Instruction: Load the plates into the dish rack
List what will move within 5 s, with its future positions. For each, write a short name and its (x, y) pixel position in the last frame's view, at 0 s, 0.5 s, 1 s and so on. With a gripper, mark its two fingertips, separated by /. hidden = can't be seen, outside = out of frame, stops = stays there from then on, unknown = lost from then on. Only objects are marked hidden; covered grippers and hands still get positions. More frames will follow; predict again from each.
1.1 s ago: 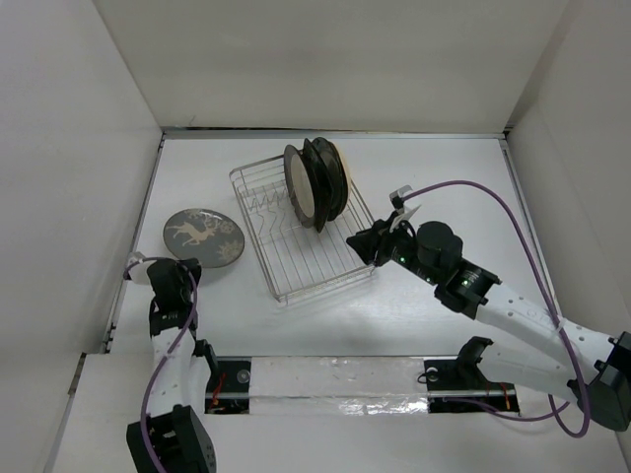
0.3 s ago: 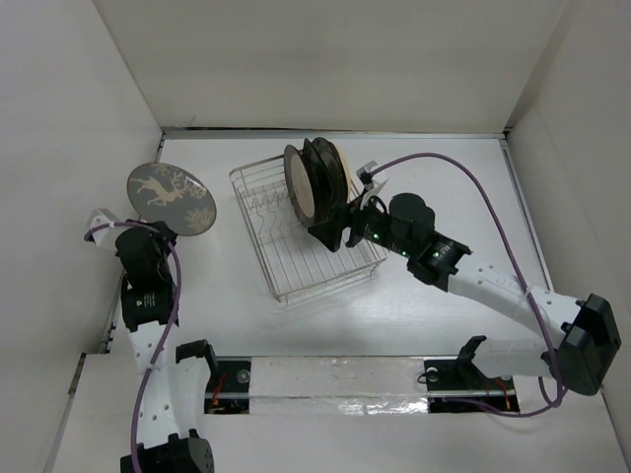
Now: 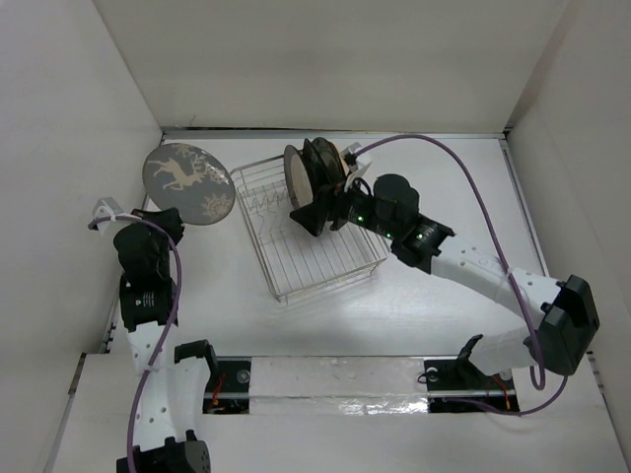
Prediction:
gray plate with deer pattern: (188, 184) (237, 178) (266, 178) (283, 173) (299, 167) (293, 160) (292, 176) (290, 175) (285, 176) (274, 178) (274, 182)
robot's left gripper: (171, 210)/(173, 207) (209, 201)/(211, 199) (229, 197)/(230, 196) (235, 201)/(238, 200) (200, 193)/(226, 183) (212, 198)/(241, 193) (221, 202)/(251, 201) (220, 203)/(251, 202) (216, 203)/(248, 200) (211, 204)/(243, 199) (211, 204)/(243, 199)
robot's right gripper: (290, 213)/(311, 199) (273, 185)/(296, 172) (283, 192)/(298, 179) (296, 200)/(297, 198) (314, 189)/(316, 188) (305, 173)/(308, 172) (305, 179)/(308, 178) (304, 178)/(307, 177) (300, 178)/(303, 177) (289, 181)/(292, 180) (289, 184)/(292, 183)

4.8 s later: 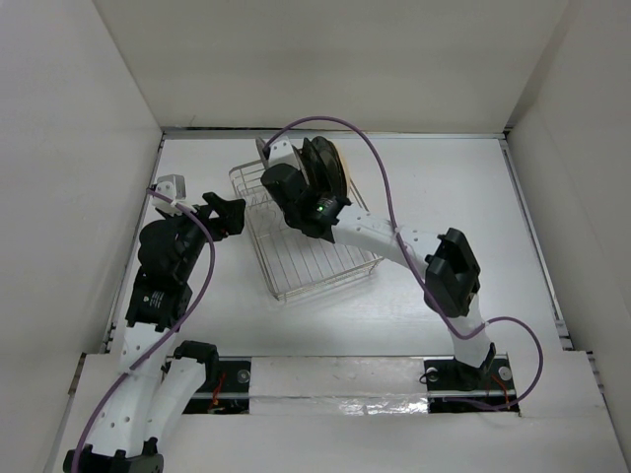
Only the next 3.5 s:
gray plate with deer pattern: (273, 181) (276, 182) (283, 181) (285, 176) (283, 175) (280, 185) (280, 194) (284, 192)
robot's right gripper: (289, 183)/(292, 182) (291, 183)/(294, 182) (298, 185)/(301, 184) (299, 184)/(302, 183) (298, 177)/(302, 176) (292, 193)/(296, 192) (291, 203)/(294, 202) (275, 196)/(303, 190)

